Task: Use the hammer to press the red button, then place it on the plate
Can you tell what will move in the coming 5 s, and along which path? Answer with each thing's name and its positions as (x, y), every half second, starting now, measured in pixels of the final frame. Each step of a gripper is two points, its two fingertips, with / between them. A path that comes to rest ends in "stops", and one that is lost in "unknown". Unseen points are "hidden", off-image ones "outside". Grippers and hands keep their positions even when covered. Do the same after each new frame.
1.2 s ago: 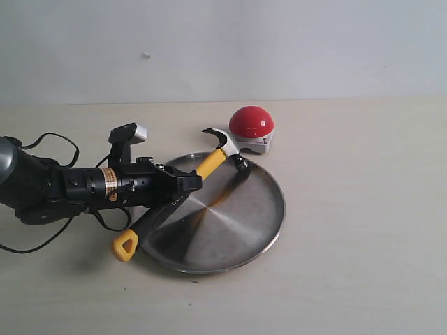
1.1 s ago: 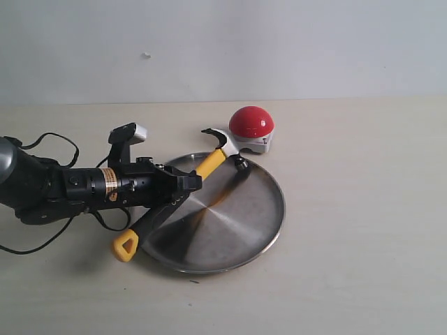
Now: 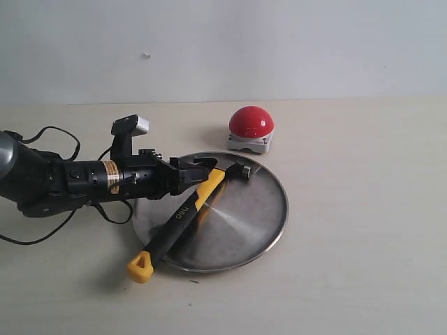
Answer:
robot's left gripper: (191, 175)/(207, 174) (193, 133)/(194, 133) (132, 93)/(132, 94) (5, 81)/(6, 81) outside outside outside outside outside stops
robot's right gripper: (438, 173)/(438, 173) (438, 173)/(438, 173) (438, 173)/(438, 173) (438, 173)/(438, 173) (438, 173)/(438, 173) (438, 173)/(438, 173) (438, 173)/(438, 173) (438, 173)/(438, 173) (435, 175)/(435, 175) outside outside

